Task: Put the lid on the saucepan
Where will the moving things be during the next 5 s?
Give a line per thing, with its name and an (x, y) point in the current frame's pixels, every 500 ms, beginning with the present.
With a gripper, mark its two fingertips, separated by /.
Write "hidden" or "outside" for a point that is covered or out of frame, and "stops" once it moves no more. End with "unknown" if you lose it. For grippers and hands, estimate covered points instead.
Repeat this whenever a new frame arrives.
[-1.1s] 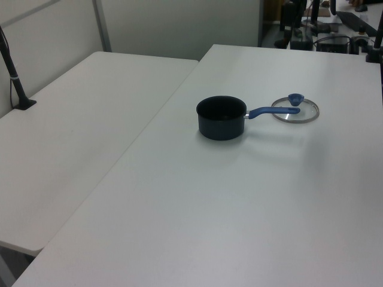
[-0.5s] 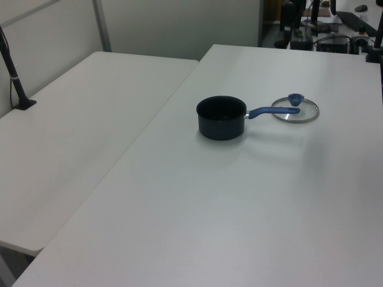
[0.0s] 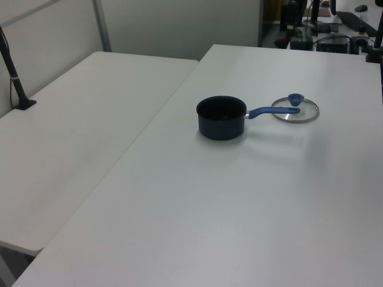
glass lid with blue knob: (295, 109) (295, 109) (295, 109) (294, 111) (288, 100) (265, 88) (237, 83) (220, 103) (220, 106) stops
gripper: (297, 27)/(291, 37) (309, 44)/(309, 55) (306, 82)/(303, 94) (299, 97)/(291, 108) (294, 97)/(288, 104) (280, 53)/(273, 60) (241, 71)/(232, 78) (225, 93)/(216, 100) (224, 96)/(214, 104) (236, 58)/(222, 66) (295, 21)/(282, 27)

